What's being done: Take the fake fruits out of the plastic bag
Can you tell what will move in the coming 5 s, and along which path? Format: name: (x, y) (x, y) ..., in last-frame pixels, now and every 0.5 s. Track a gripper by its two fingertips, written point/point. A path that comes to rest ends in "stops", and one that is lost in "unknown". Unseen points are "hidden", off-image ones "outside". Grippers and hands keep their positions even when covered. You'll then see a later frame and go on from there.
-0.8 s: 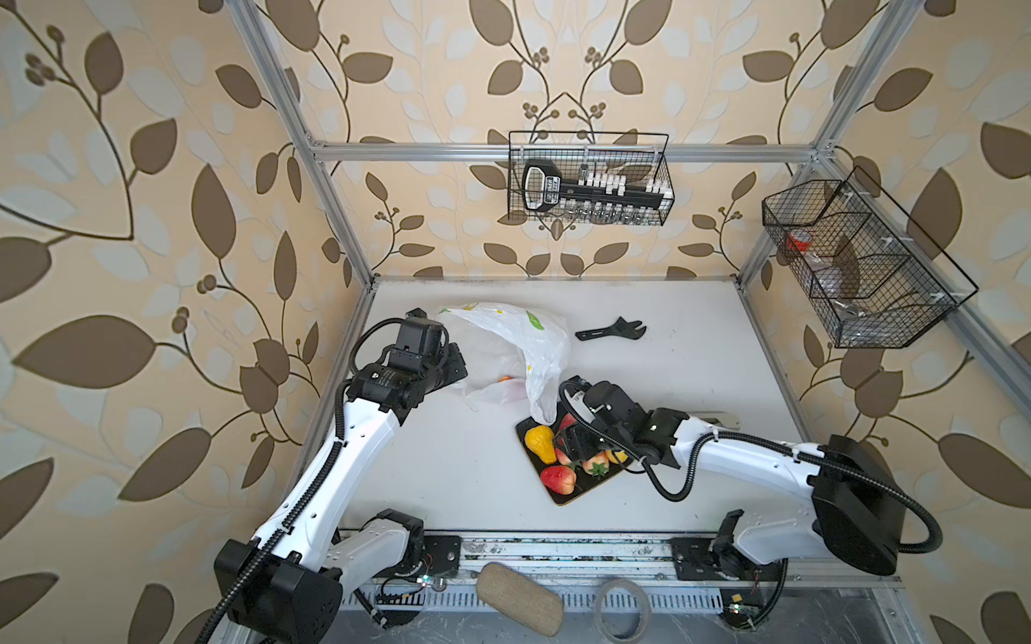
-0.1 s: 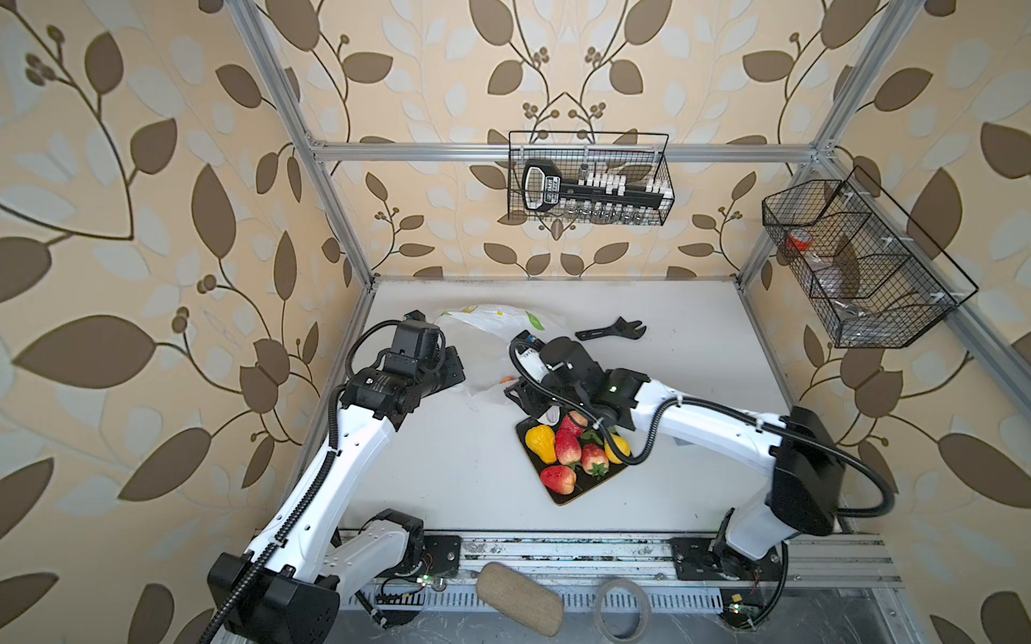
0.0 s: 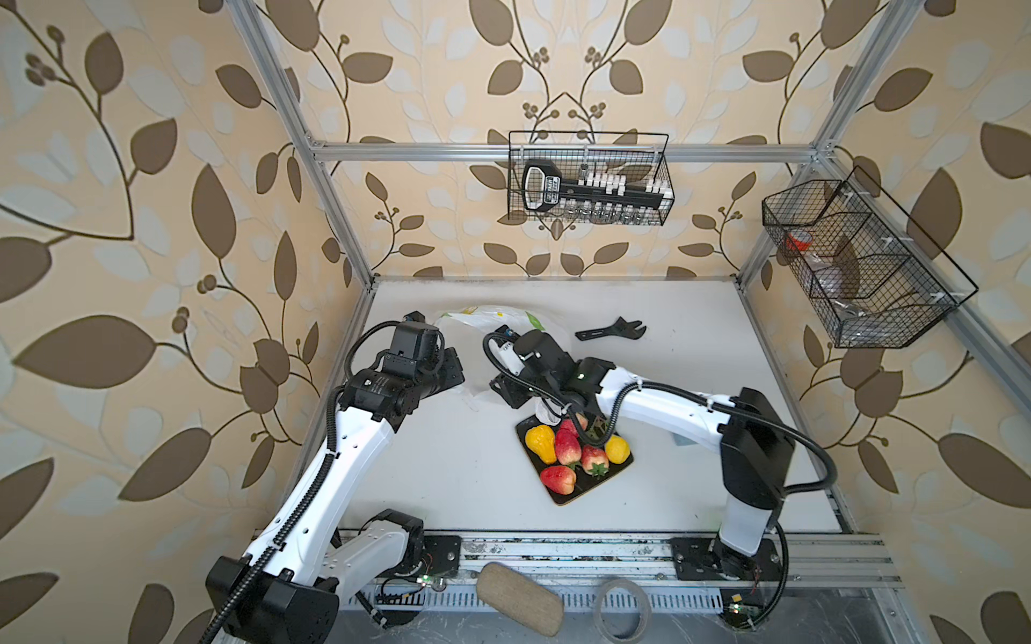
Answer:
small red fake fruit: hidden hidden hidden hidden hidden hidden (508, 395) (566, 418) (577, 422) hidden (586, 428)
robot's left gripper: (451, 367)/(453, 367) (451, 379)/(453, 379) (452, 383)/(454, 383) (452, 383)/(454, 383) (453, 385)/(454, 384) (452, 388)/(454, 387) (450, 382)/(451, 381) (449, 382)/(451, 381) (449, 382)/(450, 381) (442, 385)/(456, 378) (410, 387)/(452, 366)
robot's right gripper: (491, 386)/(505, 376) (484, 381)/(506, 367) (503, 399)/(528, 382) (503, 389)/(520, 378) (484, 373)/(500, 364) (479, 376)/(494, 367) (492, 414)/(505, 398) (565, 423)/(581, 413) (564, 426)/(585, 416) (566, 421)/(594, 408) (626, 360)/(659, 362)

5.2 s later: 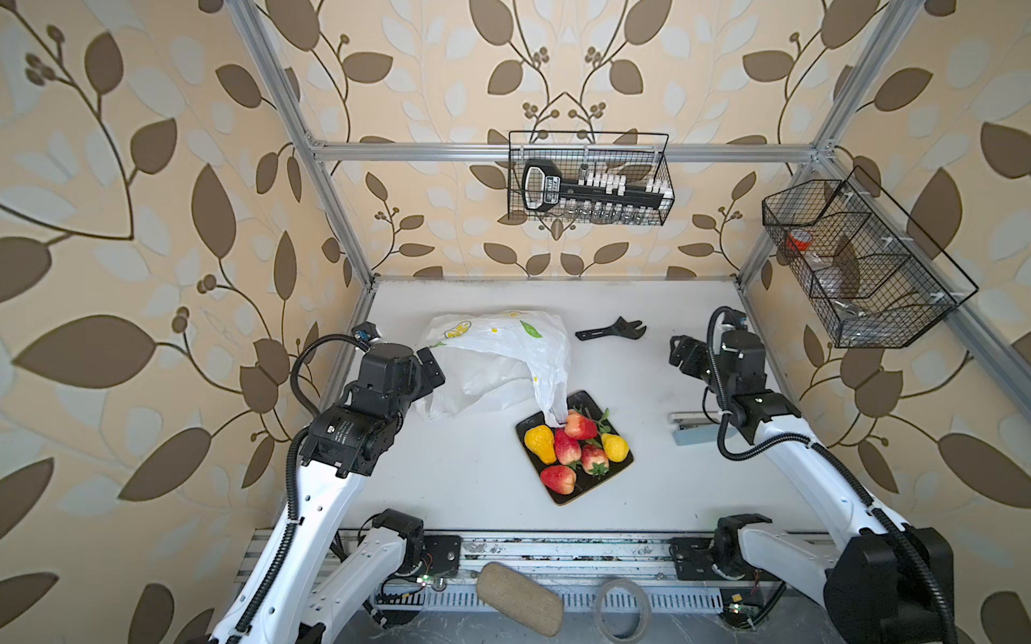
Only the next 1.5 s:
robot's left gripper: (382, 379)/(428, 357) (338, 410)/(379, 380) (380, 398)/(419, 381) (407, 389)/(444, 380)
robot's right gripper: (672, 340)/(705, 352) (711, 360)/(741, 376) (680, 365)/(713, 369) (676, 364)/(714, 367)

